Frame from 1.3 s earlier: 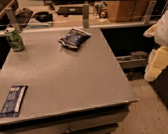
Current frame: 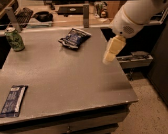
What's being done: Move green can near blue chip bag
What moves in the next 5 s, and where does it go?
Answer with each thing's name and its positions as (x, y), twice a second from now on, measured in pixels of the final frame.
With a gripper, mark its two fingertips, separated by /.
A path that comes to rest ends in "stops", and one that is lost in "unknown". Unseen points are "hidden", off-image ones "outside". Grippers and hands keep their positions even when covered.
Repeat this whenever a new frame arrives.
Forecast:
robot gripper: (106, 62)/(109, 26) (99, 59)/(104, 23) (80, 51)/(89, 16) (54, 37)/(67, 8) (30, 27)/(46, 3) (25, 32)/(41, 8) (17, 39)/(31, 17) (11, 46)/(25, 26) (10, 47)/(22, 29) (11, 44)/(20, 31) (12, 42)/(18, 33)

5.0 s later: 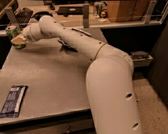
green can: (16, 37) (16, 34) (17, 30) (20, 29) (29, 33) (39, 37) (45, 42) (51, 41) (56, 40) (57, 41) (57, 41)
robot gripper: (12, 42)/(18, 33) (13, 39)/(19, 29) (14, 35)/(20, 26) (17, 35)/(23, 25) (26, 38)/(32, 28) (36, 42)/(41, 32) (41, 47)/(47, 36) (48, 46)/(53, 35) (52, 44)/(57, 33) (57, 47)/(67, 30) (62, 50)/(76, 26)

